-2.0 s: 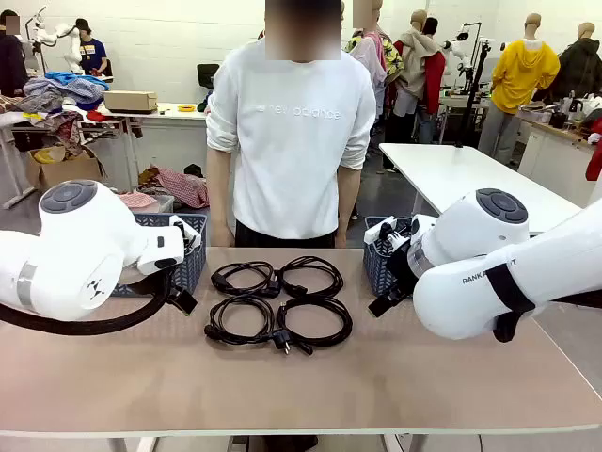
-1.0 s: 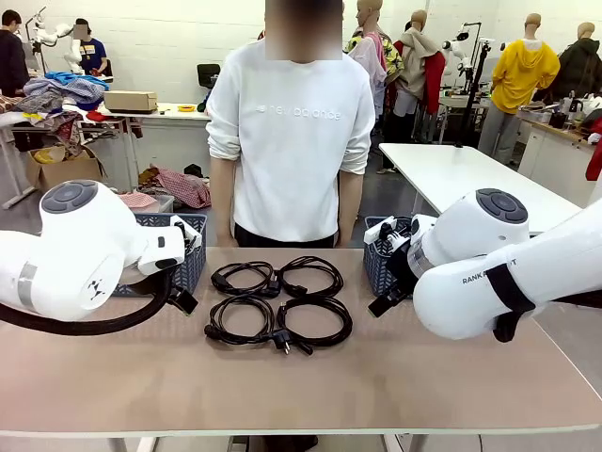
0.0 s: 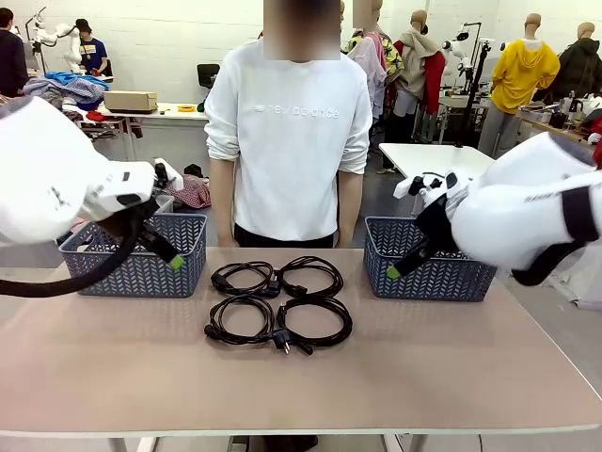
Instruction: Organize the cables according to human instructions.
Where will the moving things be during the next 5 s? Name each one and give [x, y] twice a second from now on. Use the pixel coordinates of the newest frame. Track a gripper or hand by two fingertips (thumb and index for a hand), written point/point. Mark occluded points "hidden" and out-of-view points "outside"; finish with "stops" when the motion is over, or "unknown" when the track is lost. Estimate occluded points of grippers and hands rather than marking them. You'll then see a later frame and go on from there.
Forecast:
hand on the left: [237, 250]/[229, 258] [236, 250]/[228, 258] [235, 250]/[227, 258] [235, 250]/[227, 258] [232, 245]/[226, 248] [197, 204]/[191, 219] [161, 204]/[153, 225] [157, 208]/[148, 230] [156, 210]/[147, 232] [154, 212]/[146, 234] outside
robot's left gripper: [177, 264]/[154, 244] [153, 248]/[138, 230] [131, 240]/[118, 228] [130, 239]/[115, 227] [130, 239]/[115, 227] [130, 239]/[115, 227] [130, 239]/[115, 227] [130, 239]/[115, 227] [160, 253]/[151, 232] [211, 283]/[210, 255] [222, 303]/[224, 274]
robot's right gripper: [414, 255]/[392, 275] [424, 237]/[412, 257] [433, 232]/[426, 250] stops

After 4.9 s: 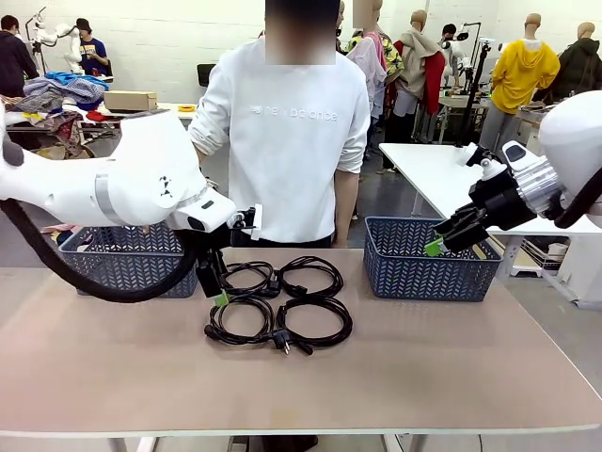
coiled black power cable: [245, 322] [245, 322] [245, 322] [245, 322] [245, 322] [245, 322] [245, 322] [245, 322] [234, 293] [221, 256] [208, 219]
robot's left gripper: [223, 301]/[225, 272] [223, 302]/[224, 273] [226, 309]/[229, 280] [235, 333]/[241, 303] [237, 349]/[242, 319] [240, 353]/[245, 323] [239, 352]/[243, 327] [242, 345]/[243, 334] [243, 341]/[243, 339] [241, 318]/[242, 313] [218, 243]/[218, 238]

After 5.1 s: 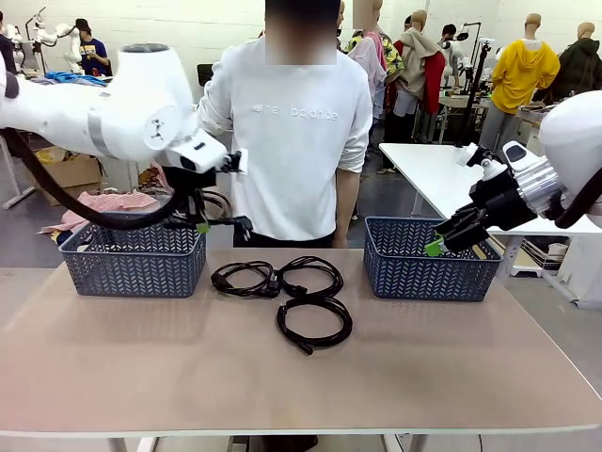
coiled black power cable: [205, 212] [175, 205] [176, 209] [172, 214] [156, 222] [141, 230] [140, 263] [139, 269] stops
robot's left gripper: [208, 232]/[208, 228] [174, 219]/[173, 215] [177, 220]/[177, 216] [172, 225]/[171, 221] [151, 232]/[149, 229] [145, 239]/[142, 232] [145, 236]/[139, 221] [148, 229]/[139, 211] [150, 228]/[140, 210] [151, 229]/[141, 211] [160, 232]/[147, 213]

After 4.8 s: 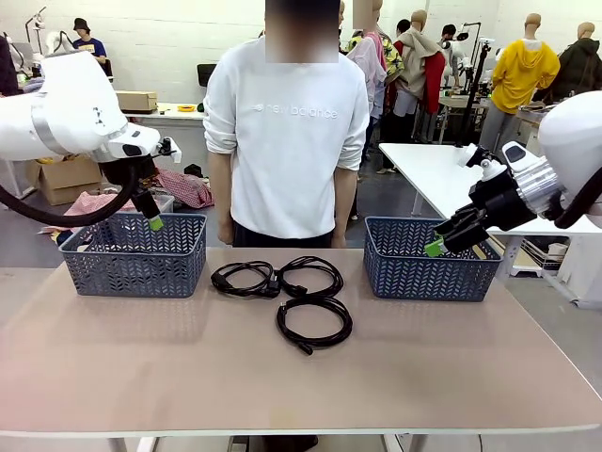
hand on the left: [231, 239]/[227, 246] [231, 239]/[227, 246] [231, 240]/[226, 246] [229, 234]/[224, 240] [210, 203]/[207, 217] [168, 203]/[158, 224] stops
hand on the right: [331, 249]/[337, 258] [332, 249]/[337, 258] [332, 249]/[338, 258] [334, 249]/[339, 258] [337, 249]/[343, 258] [343, 249]/[349, 258] [343, 249]/[349, 258] [340, 248]/[346, 258] stops
robot's left gripper: [157, 227]/[145, 209] [164, 247]/[149, 228] [171, 266]/[159, 246] [172, 265]/[159, 246] [172, 265]/[159, 246] [172, 265]/[159, 246] [172, 265]/[159, 246] [180, 264]/[168, 241] [224, 260]/[219, 234] [237, 272]/[236, 248] [240, 271]/[239, 247]

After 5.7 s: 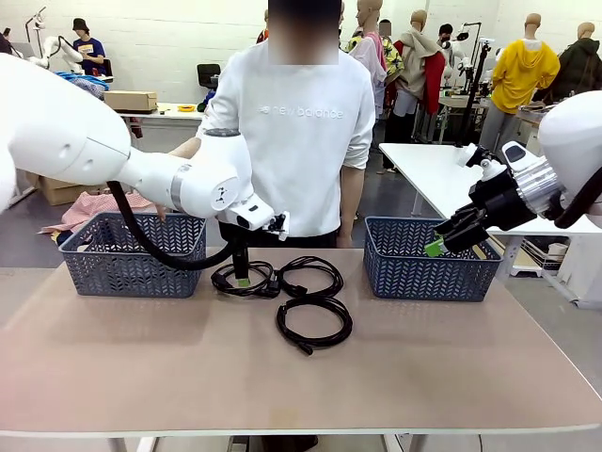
coiled black power cable: [245, 280] [245, 280] [245, 280] [245, 280] [245, 279] [245, 270] [234, 247] [210, 207] [169, 200] [148, 215] [148, 232]
hand on the left: [170, 202]/[163, 222] [170, 201]/[163, 220] [170, 201]/[163, 219] [170, 201]/[163, 219] [170, 201]/[162, 219] [173, 197]/[166, 214] [190, 202]/[183, 216] [221, 225]/[216, 235] [234, 238]/[228, 245] stops
robot's left gripper: [244, 282]/[245, 258] [243, 292]/[247, 269] [243, 296]/[247, 274] [241, 298]/[244, 282] [240, 295]/[242, 289] [239, 292]/[240, 288] [243, 263]/[244, 260] [220, 216]/[220, 213] [162, 212]/[161, 209] [143, 228]/[142, 224] [148, 232]/[147, 228]

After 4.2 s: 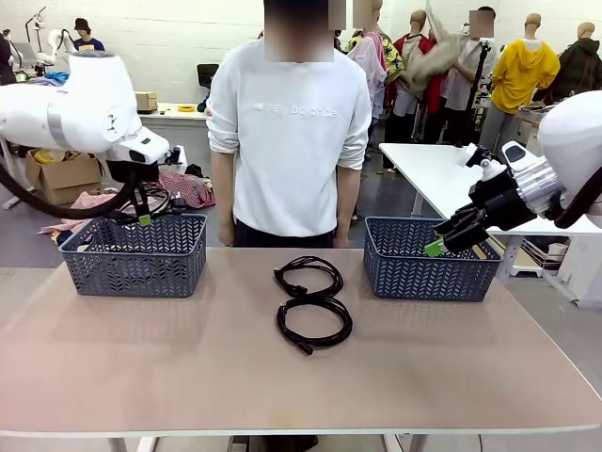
coiled black power cable: [148, 205] [148, 222] [148, 239] [148, 256] stops
robot's left gripper: [147, 221]/[147, 218] [146, 230]/[144, 226] [150, 233]/[149, 229] [154, 236]/[149, 224] [155, 236]/[146, 215] [156, 236]/[146, 216] [158, 237]/[147, 217] [170, 235]/[157, 214] [185, 249]/[172, 228] [179, 262]/[170, 240] [181, 263]/[173, 242]

